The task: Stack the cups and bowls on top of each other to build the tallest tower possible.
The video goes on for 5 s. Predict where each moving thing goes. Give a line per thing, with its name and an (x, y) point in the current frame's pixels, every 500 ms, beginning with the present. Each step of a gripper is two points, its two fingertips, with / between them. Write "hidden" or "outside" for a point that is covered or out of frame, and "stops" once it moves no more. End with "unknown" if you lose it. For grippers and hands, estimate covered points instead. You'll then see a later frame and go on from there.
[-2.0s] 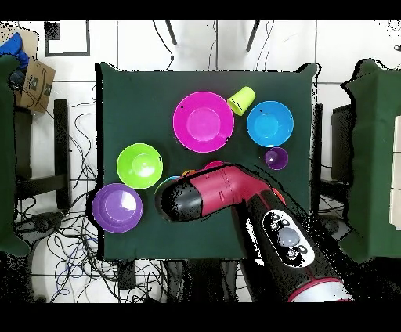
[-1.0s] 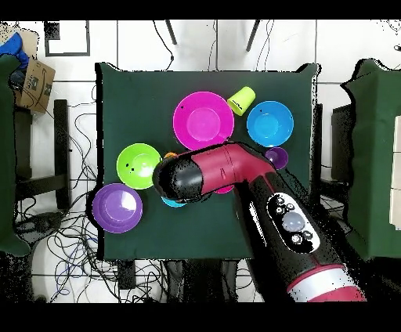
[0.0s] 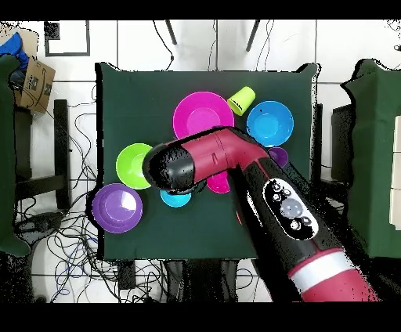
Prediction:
gripper: (170, 173)/(182, 166) (180, 188)/(192, 181) (182, 208)/(194, 203) (182, 219)/(195, 216) (181, 224)/(193, 221) (182, 237)/(194, 234) (182, 242)/(193, 239) (182, 239)/(194, 236) stops

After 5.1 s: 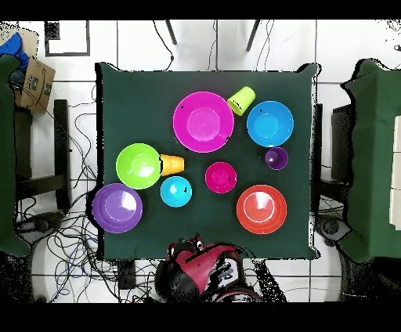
gripper: (183, 237)/(194, 234) (183, 236)/(195, 233) (195, 230)/(207, 229) (218, 225)/(231, 226) (229, 221)/(241, 222) (231, 215)/(244, 216) (224, 208)/(237, 208) (214, 209)/(226, 206) (210, 210)/(223, 205) (214, 209)/(227, 204) (216, 207)/(229, 202)

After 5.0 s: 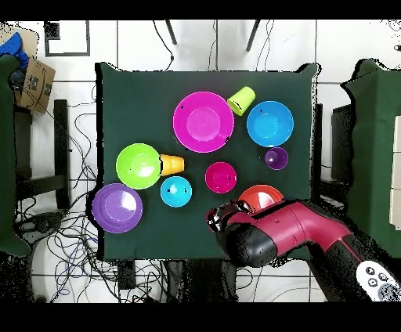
gripper: (216, 207)/(229, 202) (221, 208)/(233, 203) (222, 203)/(235, 198) (225, 200)/(238, 194) (229, 194)/(242, 189) (230, 188)/(244, 182) (232, 184)/(245, 179) (230, 183)/(243, 177) (226, 183)/(238, 177) stops

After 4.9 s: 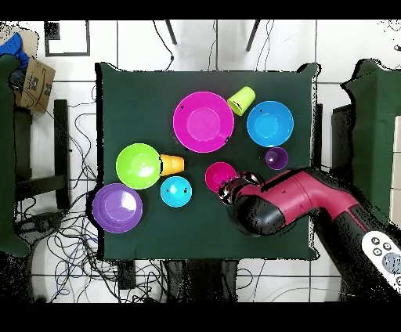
gripper: (226, 181)/(238, 175) (233, 181)/(245, 174) (242, 179)/(254, 172) (244, 179)/(256, 172) (238, 180)/(250, 173) (234, 179)/(246, 172) (235, 179)/(247, 171) (235, 179)/(247, 172) (234, 180)/(245, 173) (226, 182)/(237, 175) (223, 184)/(233, 177)

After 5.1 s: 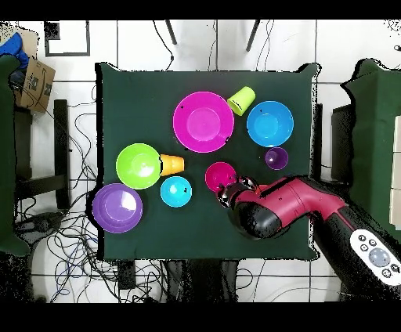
gripper: (223, 184)/(233, 177) (223, 184)/(233, 177) (230, 181)/(241, 174) (238, 179)/(249, 172) (243, 177)/(255, 170) (246, 177)/(257, 170) (245, 177)/(257, 170) (241, 178)/(252, 171) (237, 180)/(248, 173) (236, 181)/(247, 174) (238, 183)/(249, 176)

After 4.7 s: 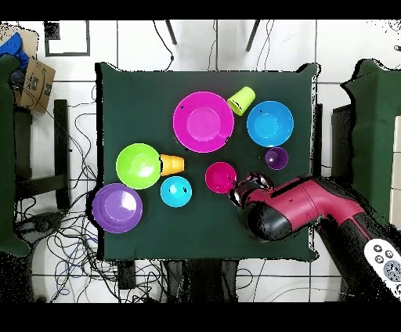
gripper: (237, 181)/(248, 175) (239, 183)/(250, 177) (243, 190)/(254, 183) (247, 201)/(258, 195) (252, 210)/(263, 205) (254, 212)/(265, 209) (250, 217)/(262, 214) (244, 221)/(255, 218) (241, 223)/(253, 219) (241, 223)/(253, 219) (235, 219)/(247, 216)

